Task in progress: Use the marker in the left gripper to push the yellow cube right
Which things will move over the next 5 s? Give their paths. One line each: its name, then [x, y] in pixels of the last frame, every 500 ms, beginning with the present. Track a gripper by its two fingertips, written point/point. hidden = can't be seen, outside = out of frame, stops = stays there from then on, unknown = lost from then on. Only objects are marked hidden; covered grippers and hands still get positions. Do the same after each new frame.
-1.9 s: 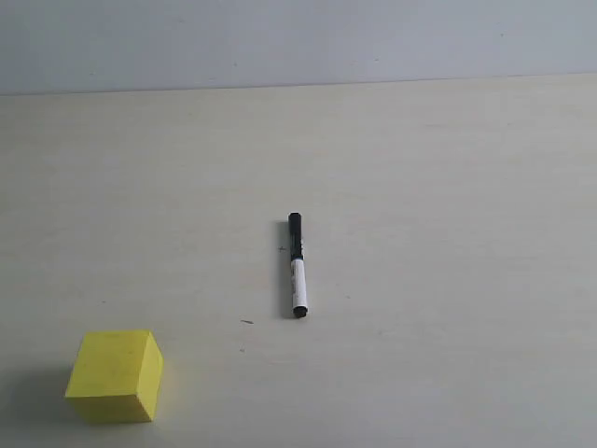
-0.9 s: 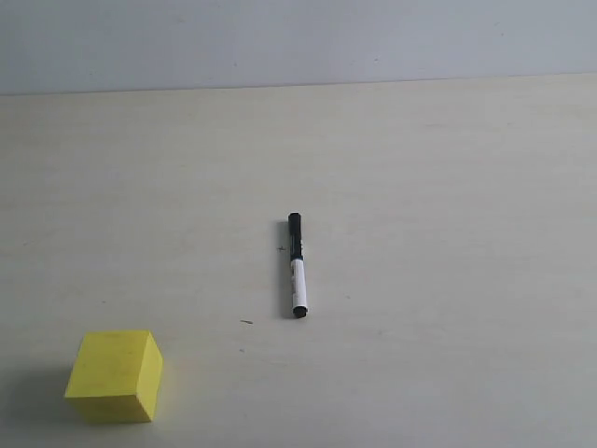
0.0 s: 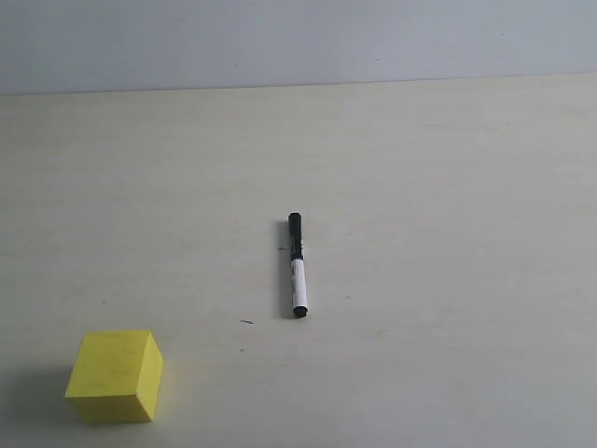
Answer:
black robot gripper: outside outside outside outside [141, 172]/[182, 173] [203, 224]/[251, 227] [251, 265]/[304, 265] [272, 277]/[324, 278] [270, 283]/[321, 285] [269, 287]/[320, 288] [269, 287]/[320, 289]

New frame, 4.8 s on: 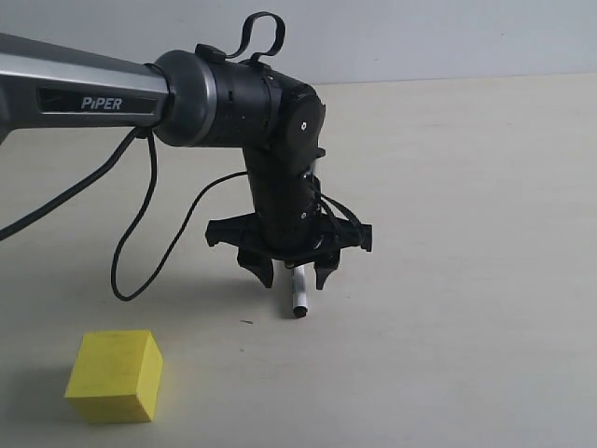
black and white marker: [298, 265] [298, 265] [298, 265] [247, 256] [162, 242] [77, 227] hidden hidden hidden hidden hidden
black robot gripper: [269, 287]/[320, 288] [270, 288]/[321, 291] [271, 290]/[322, 293] [217, 276]/[257, 283] [127, 252]/[150, 265] [37, 227]/[42, 246] outside outside outside outside outside

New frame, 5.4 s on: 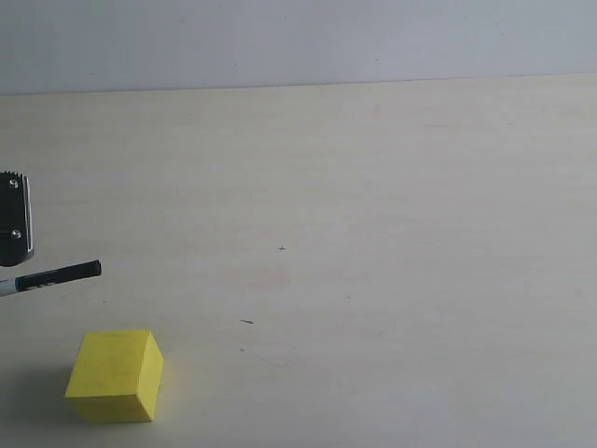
black and white marker: [19, 284] [26, 274] [27, 271] [25, 273] hidden hidden [0, 367] hidden [3, 377] [16, 370] [28, 364]
yellow cube: [115, 376] [115, 376] [115, 376] [115, 376] [115, 376] [115, 376] [115, 376] [115, 376] [117, 376] [129, 375] [143, 374]
black robot gripper: outside [1, 271]/[2, 294] [0, 267]/[2, 291] [0, 270]/[1, 293] outside outside outside outside outside outside [4, 353]/[0, 372]

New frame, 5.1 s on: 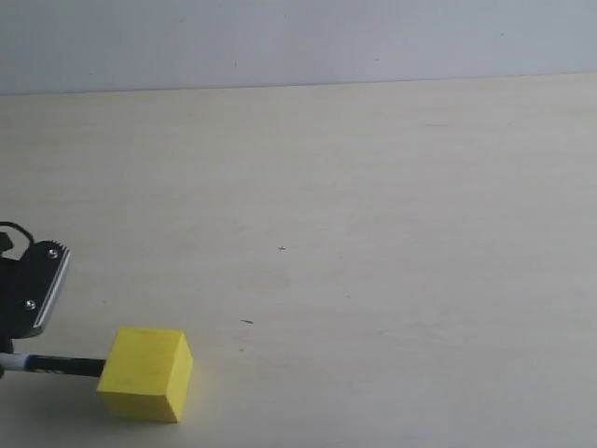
black and white marker: [31, 363] [27, 369] [29, 366] [58, 355] [83, 354] [72, 371] [93, 374] [107, 371] [98, 377] [107, 376] [126, 368]
yellow cube: [145, 374] [166, 375] [186, 374] [204, 373] [208, 373] [208, 373] [222, 373] [243, 373] [243, 373] [243, 373] [262, 372]
black robot gripper: [4, 353]/[0, 372] [4, 360]/[3, 380] [4, 357]/[1, 378] [30, 346]/[25, 366] [54, 342]/[49, 362] [45, 360]/[39, 379] [67, 364]/[61, 384] [79, 363]/[75, 384] [69, 370]/[67, 391] [79, 369]/[76, 389] [98, 361]/[95, 381]

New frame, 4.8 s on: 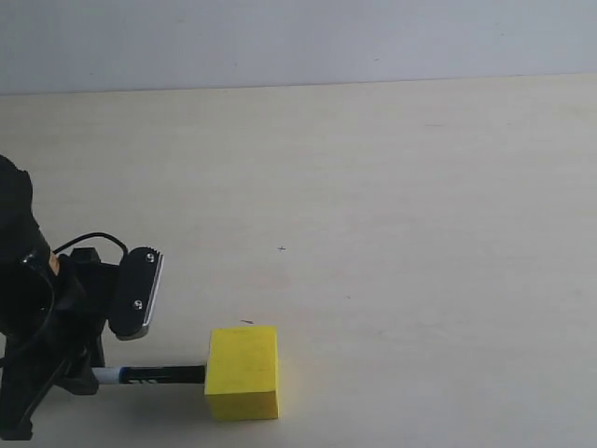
black and white marker: [124, 375] [129, 358] [139, 362] [149, 366] [160, 366] [188, 343] [226, 357] [240, 365] [251, 373] [252, 369] [269, 358]
yellow cube: [243, 373] [292, 371] [292, 371] [292, 371] [292, 371] [332, 373] [340, 374] [355, 375] [409, 378] [409, 378] [414, 378]
black robot gripper: [96, 368]/[93, 388] [100, 350]/[97, 371] [110, 354]/[108, 374] [121, 357]/[118, 378] [132, 358]/[129, 378] [160, 336]/[158, 357] [198, 347]/[192, 367] [213, 354]/[206, 373] [223, 363]/[217, 382] [228, 360]/[225, 378] [245, 352]/[244, 369]

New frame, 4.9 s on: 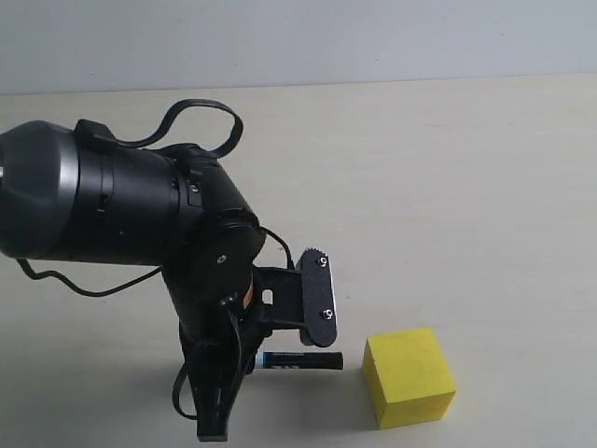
black and white marker: [265, 360] [298, 345] [308, 356] [306, 354] [321, 363] [310, 361] [310, 363] [335, 362] [360, 355] [346, 357] [355, 361]
yellow cube: [409, 378] [447, 378] [452, 378] [452, 378] [464, 385] [465, 386] [465, 386] [474, 388] [497, 391] stops
black robot gripper: [241, 354]/[240, 371] [273, 338]/[272, 356] [283, 346]/[279, 364] [280, 344]/[277, 363] [296, 354]/[293, 373] [285, 352]/[283, 371] [285, 353]/[282, 372] [309, 351]/[306, 369] [333, 343]/[329, 361] [319, 345]/[316, 362] [328, 349]/[324, 367]

